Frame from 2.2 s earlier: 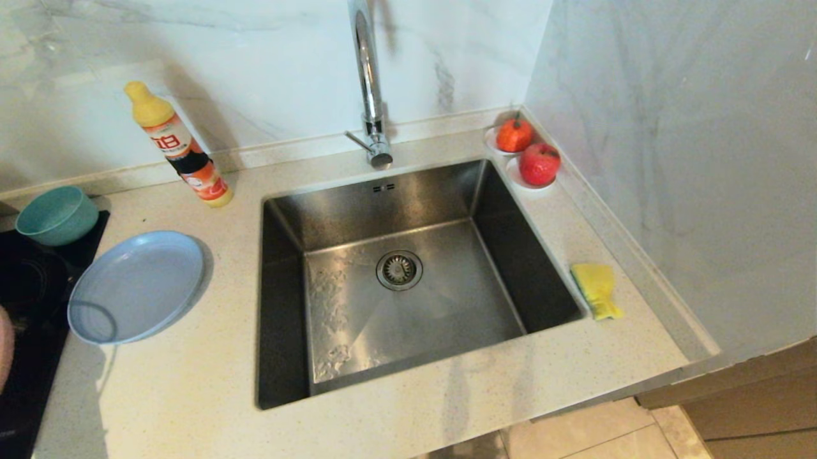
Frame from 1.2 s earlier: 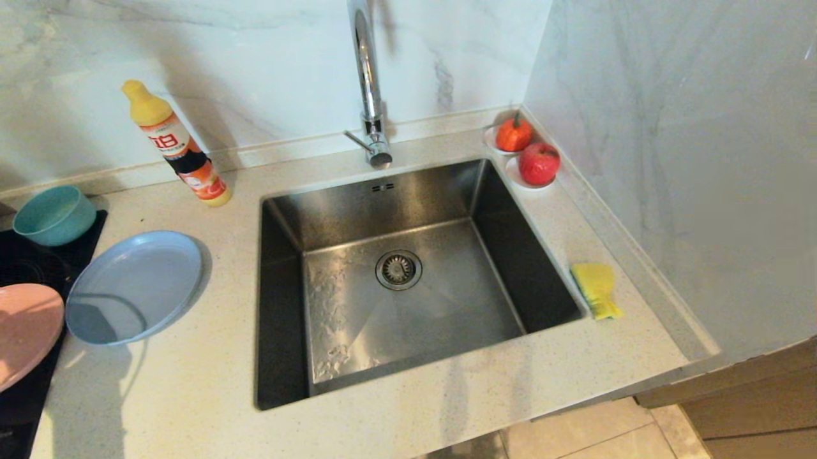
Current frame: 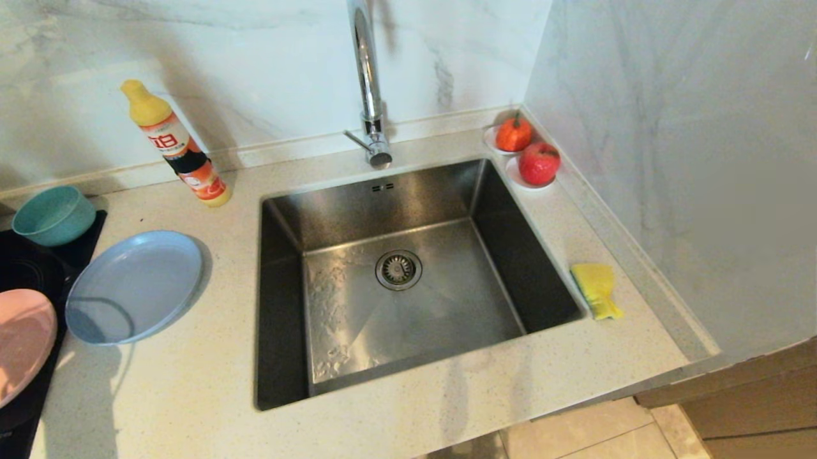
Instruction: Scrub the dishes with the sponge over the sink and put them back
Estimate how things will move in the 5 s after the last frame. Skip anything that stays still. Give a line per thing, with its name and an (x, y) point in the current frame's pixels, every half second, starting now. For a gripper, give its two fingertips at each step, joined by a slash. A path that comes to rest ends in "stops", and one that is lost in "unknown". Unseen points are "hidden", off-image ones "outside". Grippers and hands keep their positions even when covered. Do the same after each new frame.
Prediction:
pink plate: (0, 356) (0, 356) (0, 356) (0, 354) (0, 341) (0, 309) (0, 277) (63, 263) (123, 256) (140, 251) (146, 254)
robot's left gripper: outside outside outside outside outside outside outside outside (62, 292)/(63, 292) (88, 292)/(89, 291) (98, 298)/(99, 298)

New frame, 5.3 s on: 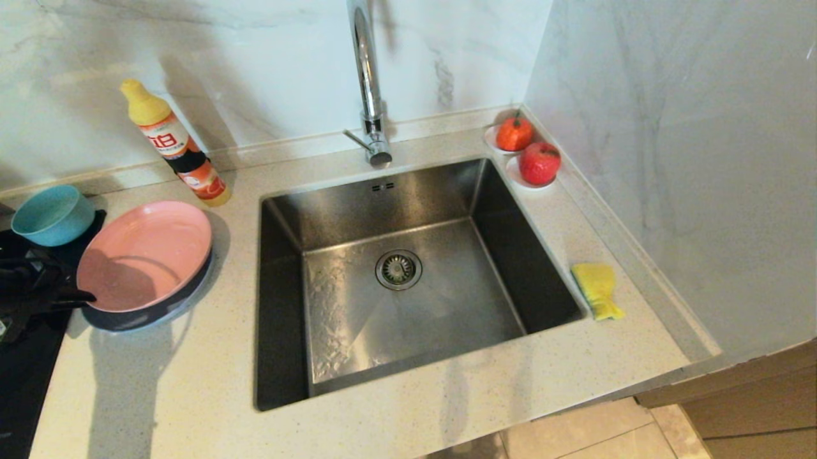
pink plate: (144, 256) (142, 275) (140, 278) (138, 279) (136, 281) stops
robot's left gripper: (94, 300)/(94, 299) (95, 323)/(95, 322) (87, 324)/(87, 323) (80, 316)/(80, 315) (81, 327)/(82, 326) (73, 325)/(73, 324) (72, 325)/(73, 324) (61, 335)/(83, 311) (40, 328)/(81, 283) (37, 266)/(38, 265) (8, 224)/(8, 223)

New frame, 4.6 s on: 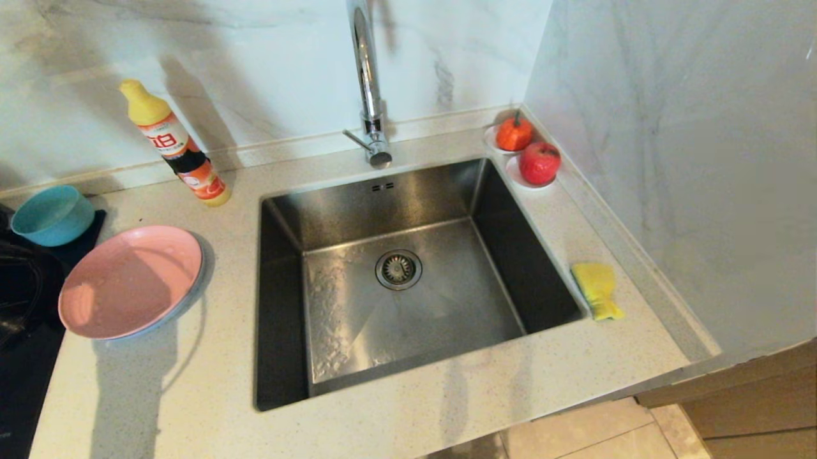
robot's left gripper: (30, 257)/(31, 256) (6, 218)/(7, 218) outside outside/(0, 213) (9, 221)/(20, 218) (13, 229)/(57, 214) (28, 234)/(81, 214) (38, 224)/(92, 204) (34, 212)/(93, 202) (47, 216)/(105, 213) (65, 220)/(113, 218)

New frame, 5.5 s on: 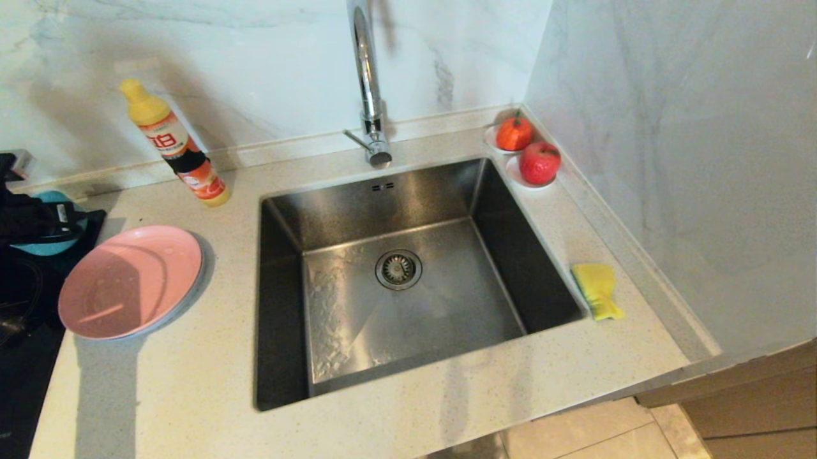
teal bowl: (45, 223) (32, 217) (6, 206) (35, 232) (40, 269) (60, 284) (83, 295) (96, 293) (103, 292) stops
robot's left gripper: (85, 216)/(86, 216) (71, 206)/(73, 206) (42, 182)/(44, 181) (75, 207)/(77, 207) (86, 249)/(88, 248) (110, 270)/(113, 270) (129, 279)/(131, 279) (144, 278)/(146, 278) (144, 279)/(150, 279) (117, 262)/(162, 256) (93, 209)/(132, 200)

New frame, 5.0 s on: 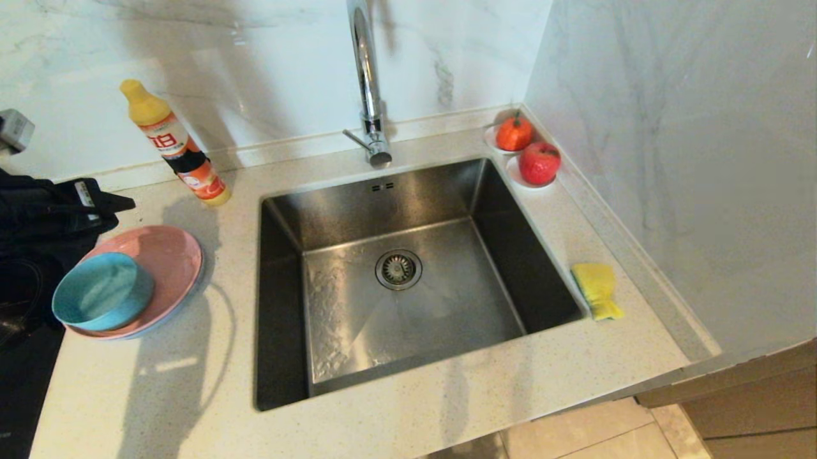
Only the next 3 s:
robot's left gripper: (93, 209)/(132, 200) (129, 128)/(130, 128) (135, 101)/(136, 101) (46, 209)/(48, 209) (17, 441)/(18, 442) outside outside

